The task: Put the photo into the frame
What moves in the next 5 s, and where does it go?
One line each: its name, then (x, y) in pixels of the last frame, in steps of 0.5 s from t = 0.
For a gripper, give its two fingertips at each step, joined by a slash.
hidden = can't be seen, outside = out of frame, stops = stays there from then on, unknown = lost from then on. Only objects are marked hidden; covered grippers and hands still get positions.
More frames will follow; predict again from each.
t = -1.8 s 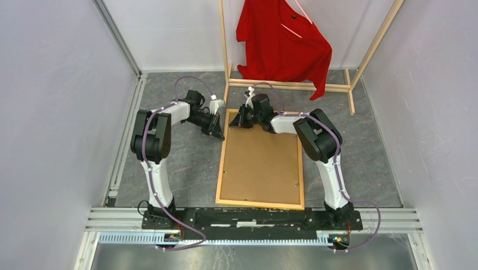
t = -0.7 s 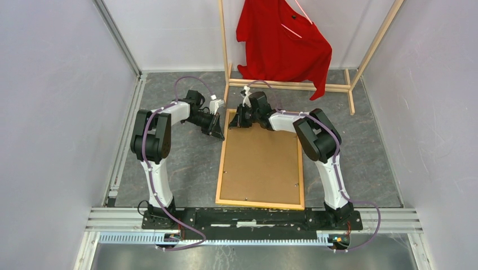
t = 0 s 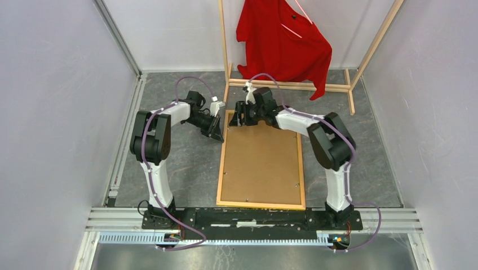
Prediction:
yellow picture frame with photo: (261, 158) (261, 158) (261, 158) (261, 158) (261, 158) (261, 158) (261, 158) (261, 158) (261, 158) (261, 157) (251, 153)
robot's left gripper: (223, 141)/(224, 141) (222, 142)/(223, 143) (222, 142)/(223, 143) (222, 142)/(223, 143) (222, 142)/(223, 143) (222, 142)/(223, 143) (215, 138)/(219, 140) (187, 127)/(197, 131) (178, 136)/(189, 139) (178, 142)/(188, 145) (180, 145)/(190, 149)
robot's right gripper: (231, 124)/(240, 123) (262, 122)/(270, 123) (267, 119)/(267, 120) (270, 117)/(270, 117) (270, 115)/(270, 115) (266, 115)/(269, 116) (249, 147)/(259, 144) (216, 158)/(229, 152) (218, 155)/(226, 151) (222, 153)/(224, 152) (217, 149)/(220, 149)

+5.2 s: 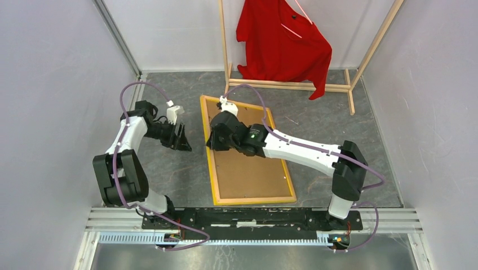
yellow picture frame with photo: (246, 151) (224, 143) (223, 140) (223, 137) (240, 138) (251, 144) (252, 157) (252, 162) (252, 158) stops
robot's left gripper: (183, 146)/(191, 149) (186, 126)/(194, 131) (186, 116)/(194, 121) (207, 110)/(215, 117) (220, 110)/(228, 116) (208, 118)/(217, 123) (201, 126)/(209, 132) (198, 132)/(207, 138) (197, 136)/(206, 143) (183, 128)/(197, 135) (173, 137)/(190, 138)
robot's right gripper: (209, 142)/(212, 142) (193, 127)/(195, 128) (191, 117)/(193, 118) (214, 103)/(222, 110) (239, 106)/(250, 109) (271, 126)/(279, 127) (280, 148)/(285, 149) (282, 155)/(286, 158) (283, 145)/(294, 151) (303, 139)/(323, 144) (334, 144)/(354, 153)

